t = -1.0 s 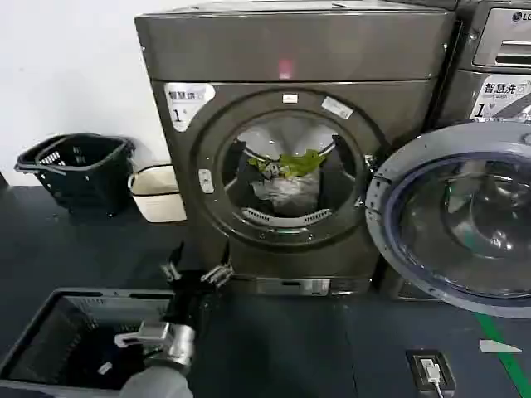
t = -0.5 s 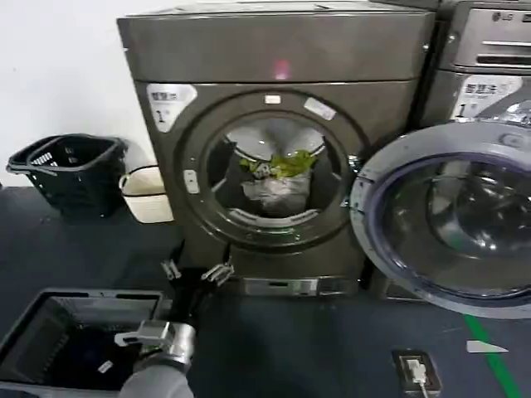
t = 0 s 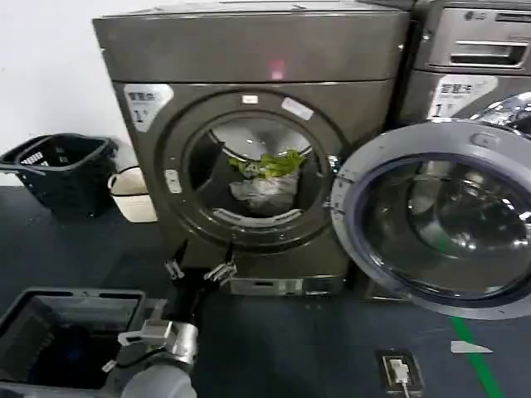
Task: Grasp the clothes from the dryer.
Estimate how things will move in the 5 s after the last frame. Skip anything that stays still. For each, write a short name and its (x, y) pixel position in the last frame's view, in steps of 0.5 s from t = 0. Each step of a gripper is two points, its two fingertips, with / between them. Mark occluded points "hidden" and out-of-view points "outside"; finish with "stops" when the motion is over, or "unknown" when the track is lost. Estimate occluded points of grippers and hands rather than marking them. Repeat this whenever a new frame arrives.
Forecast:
grey garment: (265, 192) (254, 192) (242, 192) (241, 197) (241, 206) (239, 216) (238, 222) (237, 228) (237, 234) (235, 245) (234, 254)

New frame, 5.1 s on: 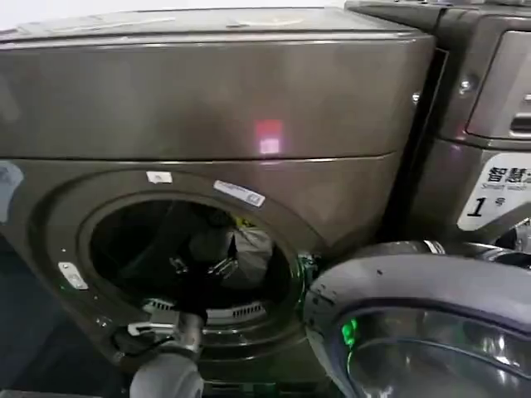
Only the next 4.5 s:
grey garment: (234, 255) (236, 260) (236, 260) (236, 260) (236, 260) (236, 260) (237, 261) (237, 261) (242, 250) (232, 231)
robot gripper: (188, 235)/(233, 237) (195, 223)/(235, 224) (209, 208)/(242, 212) (218, 216)/(247, 221) (210, 240)/(240, 244) (210, 254)/(236, 257) (217, 257)/(235, 259) (226, 256)/(234, 257) (226, 236)/(234, 238) (227, 211)/(235, 213)

